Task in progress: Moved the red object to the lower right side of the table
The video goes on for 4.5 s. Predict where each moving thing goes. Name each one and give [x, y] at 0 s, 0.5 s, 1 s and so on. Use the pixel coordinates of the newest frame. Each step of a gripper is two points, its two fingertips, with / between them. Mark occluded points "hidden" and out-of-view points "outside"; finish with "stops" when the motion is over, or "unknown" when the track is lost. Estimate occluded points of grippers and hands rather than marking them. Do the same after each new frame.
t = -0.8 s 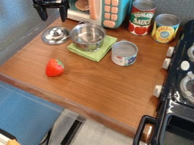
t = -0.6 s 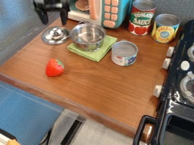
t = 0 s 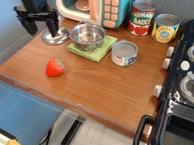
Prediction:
red toy strawberry: [55, 68] [55, 68] [54, 68] [56, 65] [54, 59] [44, 40] [64, 49] [83, 71] [92, 84] [98, 92]
black robot gripper: [33, 35]/[54, 37] [37, 57]/[57, 62] [42, 71]/[60, 77] [46, 71]/[62, 77] [45, 65]/[61, 71] [36, 47]/[52, 50] [55, 54]/[72, 61] [74, 74]/[89, 85] [82, 87]/[97, 99] [87, 94]/[103, 108]

